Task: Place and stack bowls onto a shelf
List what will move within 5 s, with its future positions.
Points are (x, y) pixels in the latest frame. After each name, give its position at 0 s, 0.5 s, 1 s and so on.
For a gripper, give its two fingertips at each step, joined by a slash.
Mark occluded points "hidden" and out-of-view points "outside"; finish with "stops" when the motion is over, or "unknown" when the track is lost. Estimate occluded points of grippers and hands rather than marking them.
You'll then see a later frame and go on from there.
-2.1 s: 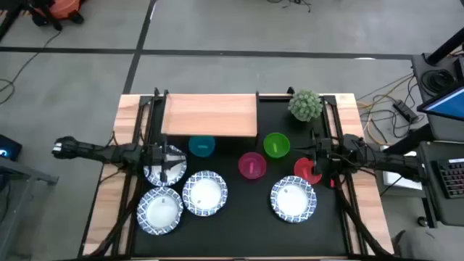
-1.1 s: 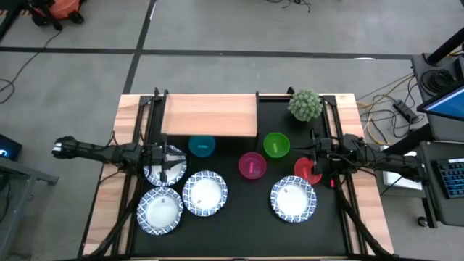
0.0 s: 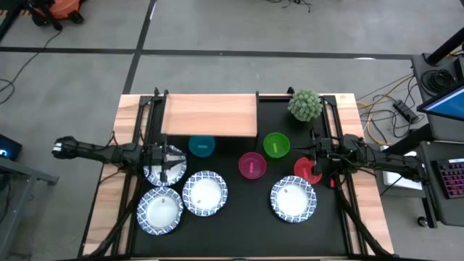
left gripper: (186, 159)/(186, 154) (186, 159)/(186, 154) (186, 159)/(186, 154) (186, 159)/(186, 154) (186, 154)/(186, 150) (186, 154)/(186, 151) (184, 150)/(184, 147) (181, 146)/(181, 143) (182, 146)/(182, 142) (195, 160)/(196, 155) (201, 167)/(202, 162)
right gripper: (293, 150)/(293, 148) (293, 150)/(293, 148) (293, 150)/(293, 148) (293, 150)/(293, 148) (293, 150)/(293, 148) (294, 147)/(294, 145) (290, 142)/(290, 139) (286, 136)/(286, 134) (283, 135)/(283, 133) (282, 153)/(281, 151) (281, 163)/(280, 161)

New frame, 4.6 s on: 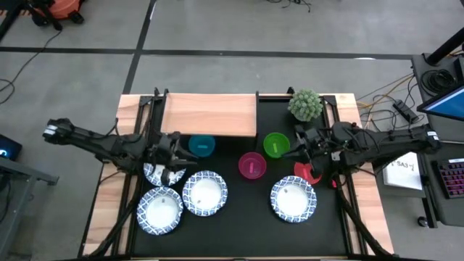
green bowl: (276, 145) (276, 145) (276, 145) (276, 145) (276, 145) (276, 145) (276, 145) (276, 145) (276, 144) (272, 146) (262, 151)
left gripper: (198, 163)/(199, 158) (202, 168)/(203, 163) (204, 172)/(206, 167) stops
right gripper: (281, 157)/(281, 154) (281, 165)/(280, 162) (278, 171)/(277, 168) (267, 168)/(266, 165) (262, 167)/(261, 164) (255, 167)/(254, 164) (255, 167)/(254, 164) (258, 163)/(258, 160) (261, 158)/(262, 154) (262, 156)/(263, 153) (261, 161)/(262, 157)

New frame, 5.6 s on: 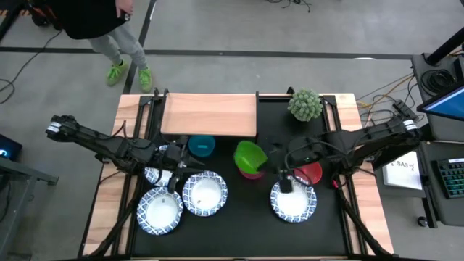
green bowl: (250, 157) (240, 119) (237, 110) stops
left gripper: (204, 171)/(206, 165) (202, 168)/(203, 162) (201, 167)/(202, 162) (202, 169)/(203, 162) (204, 177)/(206, 170) (202, 188)/(206, 181) (193, 194)/(199, 184) (185, 193)/(196, 186) (186, 191)/(192, 187) (189, 192)/(192, 190) (188, 178)/(191, 175)
right gripper: (260, 166)/(261, 163) (245, 132)/(246, 129) (240, 122)/(241, 118) (237, 132)/(239, 126) (242, 155)/(243, 148) (258, 171)/(257, 163) (276, 167)/(276, 162) stops

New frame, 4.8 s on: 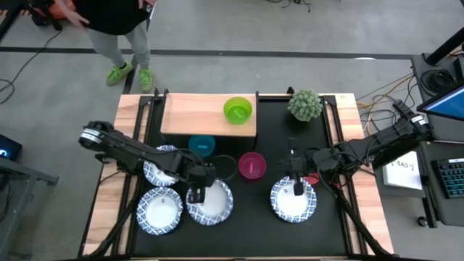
blue and white patterned bowl: (210, 202) (204, 164) (196, 124) (193, 108) (194, 109) (194, 110) (193, 108) (188, 107) stops
left gripper: (192, 195)/(195, 193) (184, 158)/(187, 155) (177, 124)/(179, 122) (175, 110)/(177, 108) (175, 111)/(178, 109) (176, 114)/(180, 108) (177, 116)/(184, 105) (178, 117)/(185, 105) (183, 123)/(188, 112) (193, 140)/(197, 131) (204, 156)/(206, 151)
right gripper: (279, 167)/(278, 161) (279, 167)/(278, 161) (279, 167)/(278, 161) (279, 167)/(278, 161) (279, 167)/(278, 161) (279, 167)/(278, 161) (279, 167)/(278, 161) (279, 167)/(278, 161) (277, 167)/(277, 162) (272, 169)/(271, 164) (266, 171)/(266, 167)

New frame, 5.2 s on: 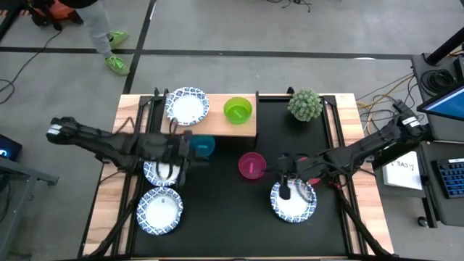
pink bowl: (252, 165) (252, 165) (252, 165) (252, 165) (252, 165) (252, 165) (252, 165) (251, 166) (239, 165) (227, 146) (234, 114)
left gripper: (209, 164)/(210, 159) (203, 174)/(204, 169) (200, 180)/(201, 175) (202, 174)/(202, 169) (200, 172)/(201, 167) (200, 169)/(200, 164) (201, 166)/(201, 162) stops
right gripper: (264, 172)/(264, 168) (256, 178)/(256, 171) (251, 179)/(251, 170) (250, 179)/(250, 169) (247, 180)/(247, 169) (245, 181)/(246, 170) (245, 180)/(247, 172) (245, 178)/(245, 174) (238, 177)/(238, 174) (231, 161)/(232, 159) (235, 129)/(236, 127)

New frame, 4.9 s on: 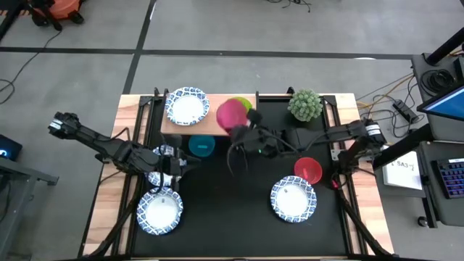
pink bowl: (232, 116) (240, 104) (241, 105) (240, 105) (239, 104) (239, 103) (238, 107) stops
left gripper: (202, 165)/(202, 160) (205, 166)/(205, 162) (208, 168)/(208, 163) (209, 168)/(209, 163) (209, 168)/(209, 163) (209, 168)/(209, 163) (209, 168)/(209, 163) (209, 168)/(209, 163) (208, 168)/(208, 163) (204, 173)/(205, 168) (198, 182)/(199, 177)
right gripper: (234, 132)/(236, 129) (239, 120)/(240, 117) (239, 120)/(240, 117) (237, 120)/(239, 117) (236, 118)/(238, 116) (235, 117)/(236, 115) (233, 123)/(237, 113) (234, 124)/(238, 113) (233, 133)/(236, 123) (234, 149)/(235, 140) (241, 155)/(241, 147)

